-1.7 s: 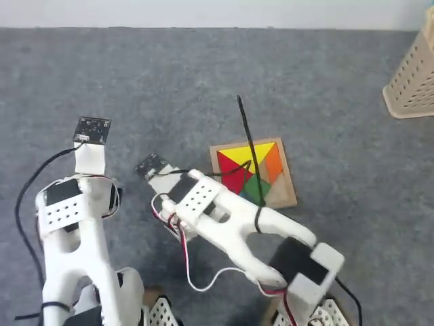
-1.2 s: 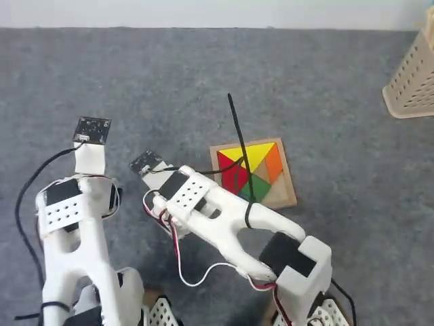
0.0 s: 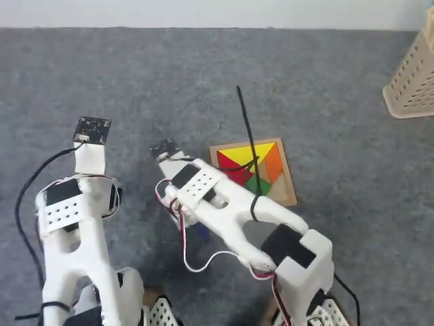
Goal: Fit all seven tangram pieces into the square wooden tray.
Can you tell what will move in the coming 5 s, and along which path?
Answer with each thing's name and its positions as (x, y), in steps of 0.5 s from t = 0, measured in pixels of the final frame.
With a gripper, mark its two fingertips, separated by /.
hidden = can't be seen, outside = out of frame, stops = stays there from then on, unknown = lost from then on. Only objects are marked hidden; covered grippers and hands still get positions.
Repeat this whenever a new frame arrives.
purple triangle tangram piece: (201, 228) (248, 206) (275, 189) (276, 184) (278, 189) (279, 188) (279, 189) (279, 189) stops
left gripper: (102, 202)/(111, 202) (102, 202)/(111, 202) (104, 203)/(113, 203) (107, 204)/(116, 204) (107, 204)/(116, 204) (107, 204)/(116, 205) (109, 204)/(118, 205) (111, 205)/(119, 206) stops
right gripper: (194, 227)/(208, 218) (241, 203)/(257, 200) (270, 185)/(286, 187) (270, 180)/(286, 185) (271, 184)/(288, 189) (272, 181)/(289, 188) (275, 182)/(290, 185) (277, 183)/(292, 183) (280, 184)/(294, 181) (282, 188)/(294, 185) (279, 194)/(290, 190)

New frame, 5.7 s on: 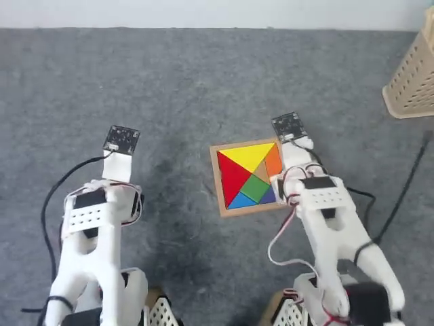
left gripper: (120, 207)/(129, 209) (126, 206)/(135, 208) (133, 206)/(141, 208) (135, 215)/(144, 216) stops
right gripper: (279, 194)/(290, 192) (285, 199)/(295, 197) (291, 208)/(300, 206) (320, 217)/(329, 218) (349, 234)/(357, 237) stops

